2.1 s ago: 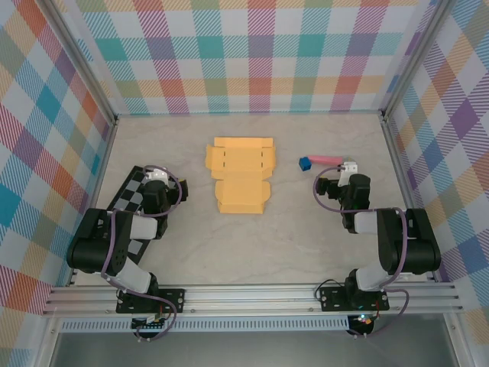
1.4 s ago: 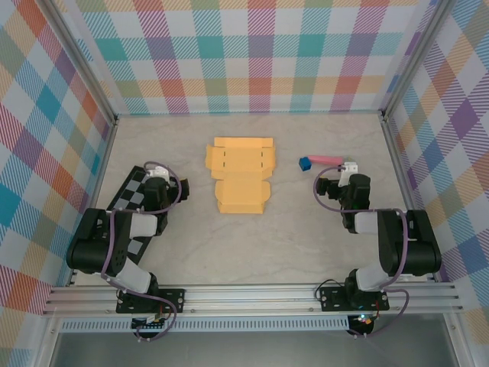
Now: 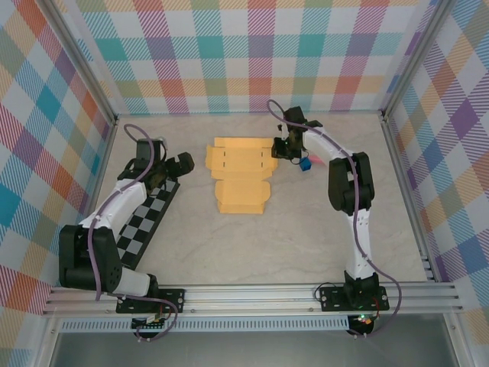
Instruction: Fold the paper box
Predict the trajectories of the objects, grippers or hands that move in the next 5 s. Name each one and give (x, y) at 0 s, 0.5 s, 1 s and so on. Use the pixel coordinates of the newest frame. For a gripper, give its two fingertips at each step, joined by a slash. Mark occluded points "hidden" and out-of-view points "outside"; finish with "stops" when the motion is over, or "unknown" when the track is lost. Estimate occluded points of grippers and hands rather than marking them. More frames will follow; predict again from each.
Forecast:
yellow paper box: (241, 173) (243, 185) (244, 196) (248, 206) (257, 211) (259, 212) (258, 214) (253, 215) (254, 212) (257, 217) (256, 213)
robot's left gripper: (164, 170)/(188, 162) (178, 171)/(199, 162) (195, 187)/(213, 181) (203, 176)/(221, 179) (216, 180)/(230, 191) (233, 181)/(243, 191) (246, 186)/(246, 187) (243, 185)/(243, 186) (245, 182)/(245, 182) (247, 187)/(248, 187) (241, 185)/(241, 185)
robot's right gripper: (274, 156)/(277, 156) (274, 161)/(274, 161) (276, 175)/(276, 175) (280, 178)/(280, 178) (279, 175)/(279, 175) (278, 177)/(278, 177) (278, 178)/(281, 174) (293, 171)/(300, 170) (290, 185)/(297, 192) (276, 194)/(284, 195) (261, 208)/(270, 200)

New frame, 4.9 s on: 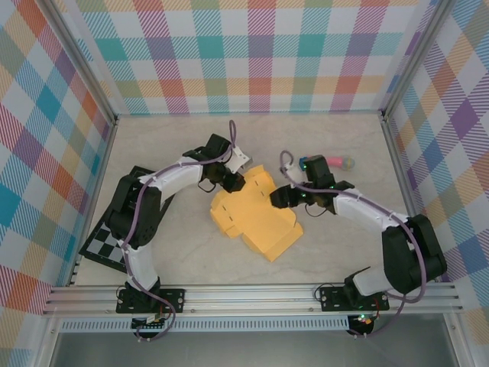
yellow paper box: (256, 213) (254, 212) (252, 210) (251, 207) (250, 205) (250, 205) (251, 205) (253, 199) (255, 193) (259, 193) (265, 196)
robot's left gripper: (242, 185)/(242, 185) (236, 185)/(236, 185) (237, 186)/(237, 186) (236, 185)/(236, 185) (234, 185)/(234, 185) (234, 185)/(234, 185) (228, 177)/(235, 178) (180, 165)/(196, 161) (204, 195)/(218, 191) (216, 191)/(225, 190) (228, 187)/(228, 188)
robot's right gripper: (269, 199)/(278, 195) (245, 238)/(248, 219) (232, 244)/(233, 225) (237, 234)/(239, 222) (233, 222)/(238, 213) (237, 228)/(241, 221) (241, 222)/(241, 222) (241, 214)/(241, 214) (243, 205)/(243, 205) (243, 203)/(244, 203) (242, 200)/(246, 199)

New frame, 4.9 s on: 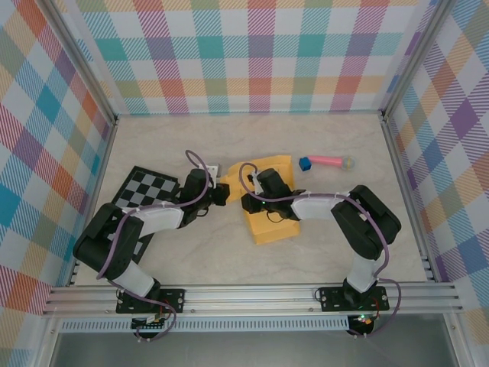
yellow paper box: (264, 196) (266, 199) (267, 203) (268, 204) (270, 200) (271, 198) (271, 197) (271, 205) (290, 207) (287, 194) (281, 193)
robot's left gripper: (227, 187)/(228, 187) (232, 183)/(232, 183) (236, 184)/(236, 184) (236, 181)/(237, 181) (236, 181)/(237, 181) (237, 181)/(237, 181) (236, 180)/(237, 180) (236, 181)/(237, 181) (232, 186)/(243, 190) (224, 183)/(236, 191) (230, 194)/(240, 204)
robot's right gripper: (243, 201)/(246, 201) (251, 203)/(257, 202) (255, 204)/(264, 204) (260, 164)/(275, 174) (248, 161)/(261, 180) (256, 165)/(266, 179) (260, 160)/(270, 178) (264, 168)/(268, 176) (269, 177)/(269, 177) (266, 169)/(266, 169) (260, 171)/(260, 171)

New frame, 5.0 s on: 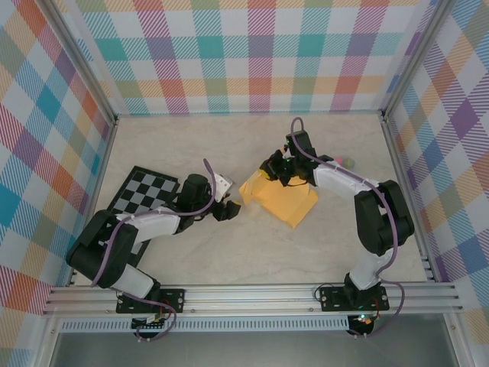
yellow paper box: (281, 193) (285, 193) (288, 194) (288, 192) (286, 189) (287, 188) (290, 187) (291, 186) (289, 184) (282, 185) (269, 187)
robot's left gripper: (230, 195)/(240, 204) (247, 193)/(253, 199) (251, 195)/(258, 202) (254, 199)/(262, 206) (251, 192)/(259, 198) (253, 186)/(259, 189) (258, 182)/(263, 185) (263, 178)/(267, 179) (263, 173)/(265, 174) (263, 169)/(263, 169) (246, 168)/(247, 168)
robot's right gripper: (260, 170)/(260, 170) (261, 175)/(262, 175) (263, 178)/(263, 178) (266, 178)/(266, 179) (268, 168)/(268, 168) (268, 169)/(268, 169) (271, 166)/(271, 166) (276, 164)/(276, 164) (278, 163)/(278, 164) (279, 168)/(282, 176) (310, 170)/(320, 180)

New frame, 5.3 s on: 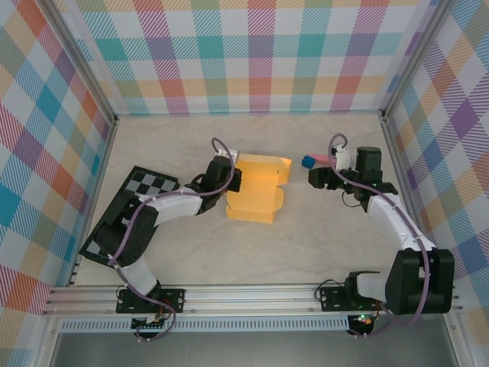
robot's left gripper: (234, 169)/(235, 170) (238, 169)/(238, 169) (242, 171)/(243, 172) (239, 170)/(240, 171) (234, 173)/(235, 173) (236, 178)/(237, 178) (234, 181)/(235, 181) (231, 182)/(232, 182) (231, 180)/(232, 180) (232, 171)/(233, 171) (237, 167)/(237, 168)
robot's right gripper: (308, 173)/(322, 171) (294, 191)/(301, 178) (283, 196)/(287, 183) (277, 189)/(284, 178) (268, 187)/(277, 179) (268, 179)/(280, 174) (268, 179)/(281, 176) (266, 190)/(274, 181) (275, 188)/(279, 177) (291, 181)/(299, 169) (278, 180)/(284, 171)

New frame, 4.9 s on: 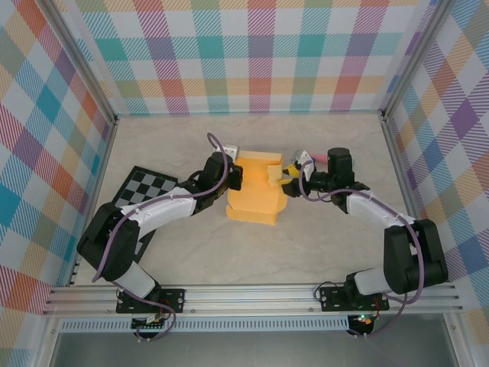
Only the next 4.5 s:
yellow paper box: (257, 187) (258, 185) (264, 184) (270, 183) (274, 190) (271, 206) (262, 207) (261, 208) (259, 210) (257, 210)
robot's left gripper: (237, 167)/(237, 167) (236, 168)/(237, 169) (240, 171)/(241, 171) (235, 173)/(249, 172) (190, 160)/(209, 155) (203, 184)/(220, 178) (201, 192)/(218, 186) (195, 194)/(212, 188) (195, 193)/(213, 187) (199, 196)/(216, 190)
robot's right gripper: (278, 182)/(284, 172) (276, 170)/(284, 162) (279, 161)/(285, 158) (285, 165)/(287, 164) (277, 168)/(278, 166) (269, 202)/(270, 199) (264, 200)/(264, 193) (260, 200)/(259, 190) (254, 199)/(252, 186) (248, 192)/(248, 179)

